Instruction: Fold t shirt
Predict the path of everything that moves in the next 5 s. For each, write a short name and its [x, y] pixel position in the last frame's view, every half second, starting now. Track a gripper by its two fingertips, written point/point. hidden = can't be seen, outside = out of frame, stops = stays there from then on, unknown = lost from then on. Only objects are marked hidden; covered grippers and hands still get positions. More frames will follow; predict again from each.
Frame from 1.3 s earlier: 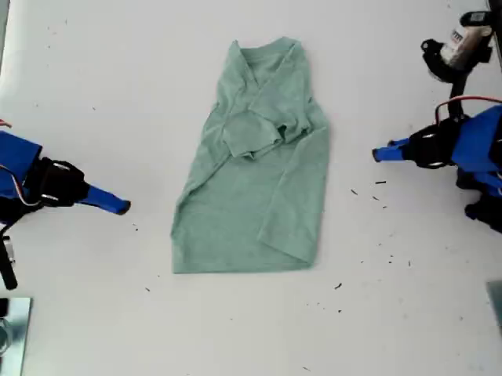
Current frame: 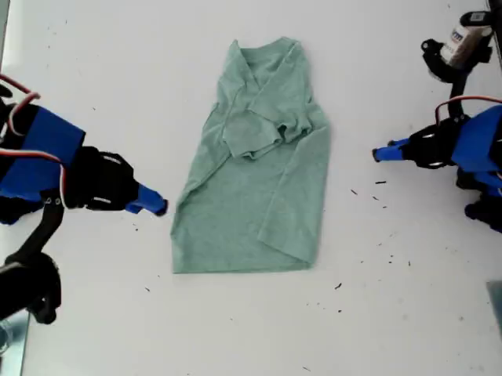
green t-shirt: [256, 172] [256, 172] [253, 174] [257, 170] [262, 164] [263, 161] stops
robot's left gripper: [147, 210]/[157, 211] [161, 227]/[191, 232] [176, 239]/[177, 239] [179, 209]/[180, 209] [274, 233]/[280, 235] [246, 226]/[268, 234] [140, 222]/[154, 221] [122, 211]/[124, 210] [150, 215]/[164, 215] [193, 231]/[219, 237] [229, 247]/[245, 252]
robot's right gripper: [389, 149]/[380, 153] [389, 149]/[380, 153] [389, 149]/[380, 153] [389, 149]/[380, 153] [389, 149]/[380, 153] [389, 149]/[380, 153] [389, 149]/[380, 153] [385, 167]/[374, 164] [366, 193]/[344, 190] [318, 220]/[278, 230] [297, 234]/[274, 241]

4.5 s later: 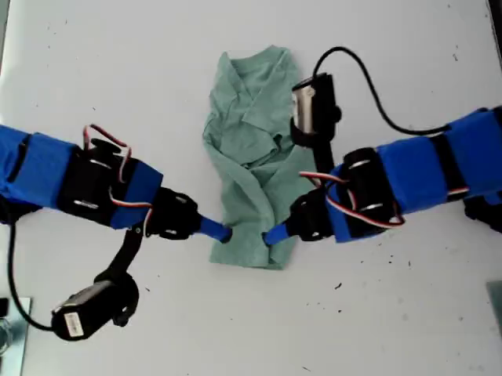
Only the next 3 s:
green t-shirt: [261, 158] [261, 159] [264, 175] [265, 165] [265, 152] [266, 144] [267, 142]
robot's left gripper: [195, 232]/[221, 239] [232, 247]/[243, 252] [244, 268]/[245, 268] [242, 306]/[243, 307] [254, 169]/[255, 169] [212, 91]/[240, 85] [154, 140]/[171, 133]
robot's right gripper: [315, 221]/[276, 231] [293, 235]/[275, 242] [292, 250]/[291, 250] [296, 274]/[295, 275] [277, 128]/[276, 129] [343, 47]/[304, 35] [400, 99]/[377, 88]

